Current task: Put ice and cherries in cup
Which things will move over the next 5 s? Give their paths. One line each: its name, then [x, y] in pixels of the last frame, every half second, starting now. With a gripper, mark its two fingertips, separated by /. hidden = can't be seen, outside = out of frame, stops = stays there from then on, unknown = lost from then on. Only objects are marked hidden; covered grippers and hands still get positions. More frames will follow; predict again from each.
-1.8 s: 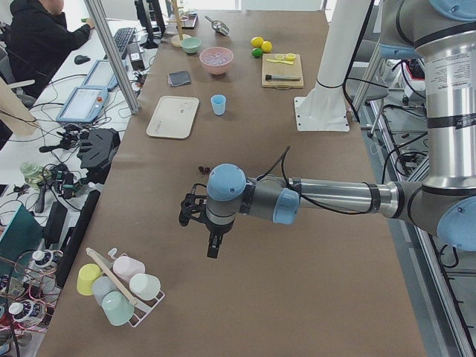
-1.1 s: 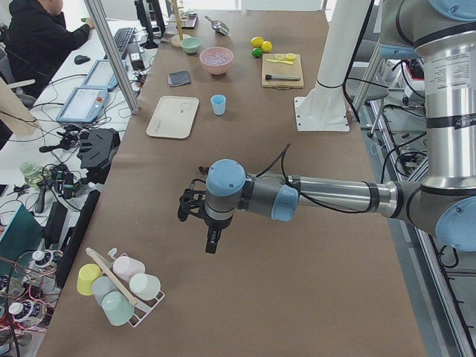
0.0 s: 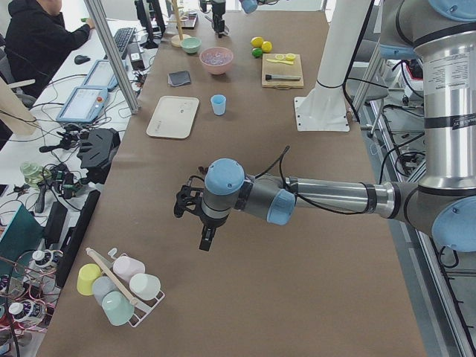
robot's left gripper: [204, 245]/[212, 219] [202, 250]/[209, 224] [199, 250]/[206, 224] [195, 247]/[203, 222] [195, 247]/[203, 222] [195, 250]/[203, 225] [194, 254]/[203, 229] [195, 254]/[204, 229] [194, 254]/[203, 229] stops
robot's right gripper: [220, 38]/[216, 32] [215, 57]/[210, 51] [216, 63]/[211, 56] [215, 64]/[211, 56] [216, 67]/[211, 59] [215, 67]/[212, 61] [214, 66]/[212, 63] [215, 64]/[213, 60] [215, 65]/[214, 62] [221, 87]/[221, 84] [221, 96]/[220, 92]

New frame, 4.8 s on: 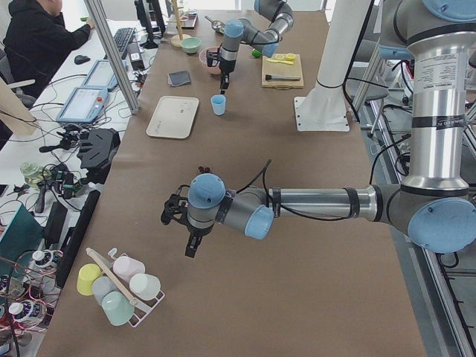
robot's right gripper: [221, 94]/[221, 91] [219, 97]/[219, 94] [217, 100]/[216, 94] [212, 86]/[210, 77] [219, 62]/[214, 55] [223, 64]/[217, 56] [220, 63]/[214, 55] [219, 66]/[213, 59] stops

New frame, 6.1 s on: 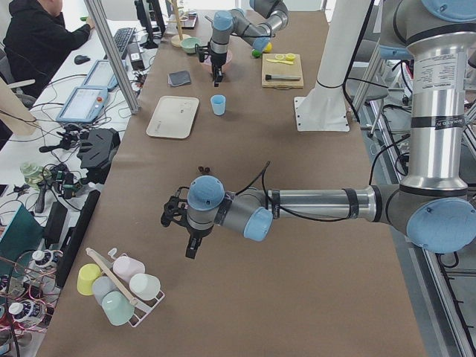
robot's right gripper: [215, 87]/[214, 83] [212, 97]/[211, 93] [212, 99]/[211, 94] [207, 77]/[204, 68] [213, 62]/[208, 54] [220, 64]/[213, 55] [220, 60]/[212, 51] [220, 59]/[212, 50] [220, 59]/[213, 51] [219, 59]/[214, 53] [221, 56]/[216, 50]

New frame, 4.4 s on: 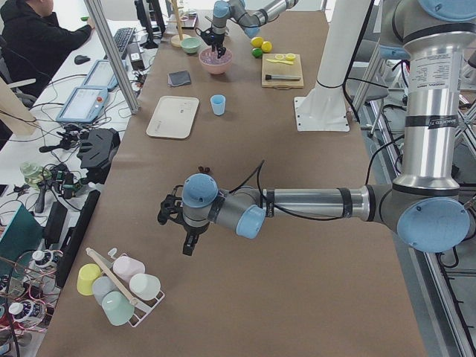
robot's right gripper: [219, 59]/[214, 53] [220, 57]/[215, 51] [222, 56]/[216, 49] [222, 58]/[216, 52] [222, 58]/[216, 52] [222, 58]/[217, 53] [220, 57]/[218, 54] [216, 53]/[213, 50] [215, 67]/[213, 64] [223, 90]/[222, 87] [223, 99]/[222, 96]

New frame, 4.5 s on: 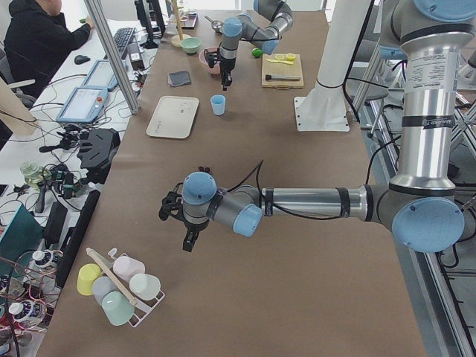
robot's left gripper: [190, 246]/[200, 222] [192, 248]/[201, 224] [192, 248]/[202, 225] [191, 247]/[201, 224] [190, 247]/[200, 224] [187, 243]/[197, 220] [177, 232]/[188, 209] [179, 229]/[189, 206] [181, 229]/[190, 206] [180, 228]/[190, 205] [181, 223]/[191, 202]
robot's right gripper: [223, 90]/[222, 87] [223, 99]/[222, 96] [218, 98]/[217, 95] [214, 101]/[213, 98] [214, 101]/[212, 98] [211, 96]/[208, 86] [206, 47]/[200, 38] [218, 9]/[210, 3] [230, 2]/outside [232, 3]/outside [231, 5]/[224, 1]

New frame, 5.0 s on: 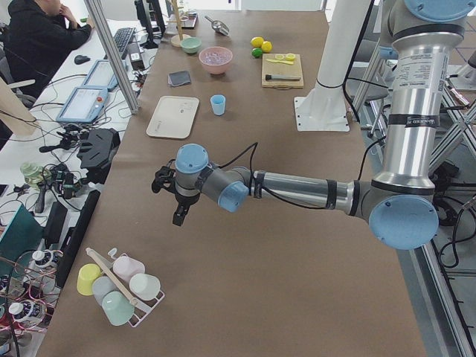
dark red cherry pair: hidden hidden hidden [204, 170] [204, 170] [204, 170] [204, 169] [204, 169] [203, 167] [197, 152] [200, 134]
robot's left gripper: [180, 221]/[190, 200] [169, 174]/[179, 157] [188, 153]/[197, 139] [192, 162]/[200, 148] [198, 167]/[204, 152] [198, 172]/[203, 157] [198, 172]/[203, 160] [200, 172]/[204, 162] [201, 169]/[202, 166] [196, 158]/[197, 156] [200, 116]/[201, 113]
robot's right gripper: [231, 6]/[223, 1] [231, 6]/[224, 2] [232, 3]/outside [232, 2]/outside [232, 1]/outside [233, 2]/outside [237, 5]/outside stops

